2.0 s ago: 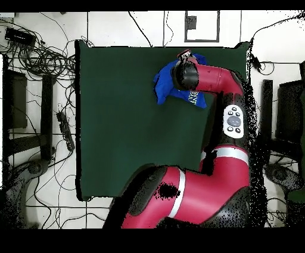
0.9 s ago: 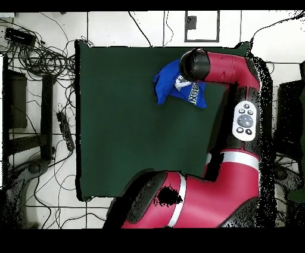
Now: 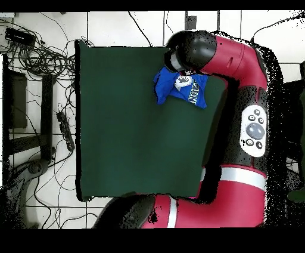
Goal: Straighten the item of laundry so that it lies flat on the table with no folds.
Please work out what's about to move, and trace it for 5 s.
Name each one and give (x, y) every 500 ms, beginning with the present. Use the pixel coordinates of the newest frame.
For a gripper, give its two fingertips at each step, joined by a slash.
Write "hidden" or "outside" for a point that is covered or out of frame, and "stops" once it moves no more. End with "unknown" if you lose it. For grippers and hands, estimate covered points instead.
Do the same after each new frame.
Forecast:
blue printed T-shirt: (183, 81) (183, 81) (183, 81) (183, 81) (183, 81) (183, 81) (184, 81) (184, 81) (184, 81) (186, 86) (195, 92)
gripper: (184, 56)/(188, 67) (164, 66)/(168, 77) (163, 72)/(167, 82) (163, 76)/(167, 85) (157, 81)/(161, 90) (160, 86)/(164, 94) (168, 92)/(168, 92) (168, 89)/(168, 89) (167, 86)/(167, 86) (180, 90)/(180, 90) (203, 87)/(203, 87)

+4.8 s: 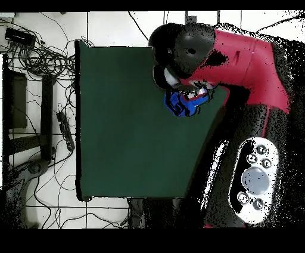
blue printed T-shirt: (187, 90) (207, 96) (226, 105) (243, 88) (231, 107) (229, 104) (221, 105) (214, 106) (207, 107) (196, 109) (184, 111)
gripper: (192, 91)/(192, 91) (226, 95)/(226, 95) (251, 102)/(251, 102) (256, 102)/(256, 102) (245, 114)/(245, 114) (239, 113)/(239, 113) (228, 115)/(228, 115) (226, 118)/(226, 118) (221, 117)/(221, 117) (202, 115)/(202, 115) (190, 113)/(192, 121)

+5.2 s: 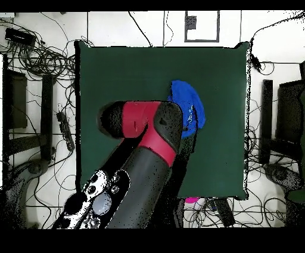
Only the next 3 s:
gripper: (189, 114)/(193, 125) (182, 121)/(184, 133) (205, 118)/(205, 131) (231, 115)/(230, 128) (222, 104)/(222, 117) (213, 106)/(213, 118) (205, 111)/(205, 122)

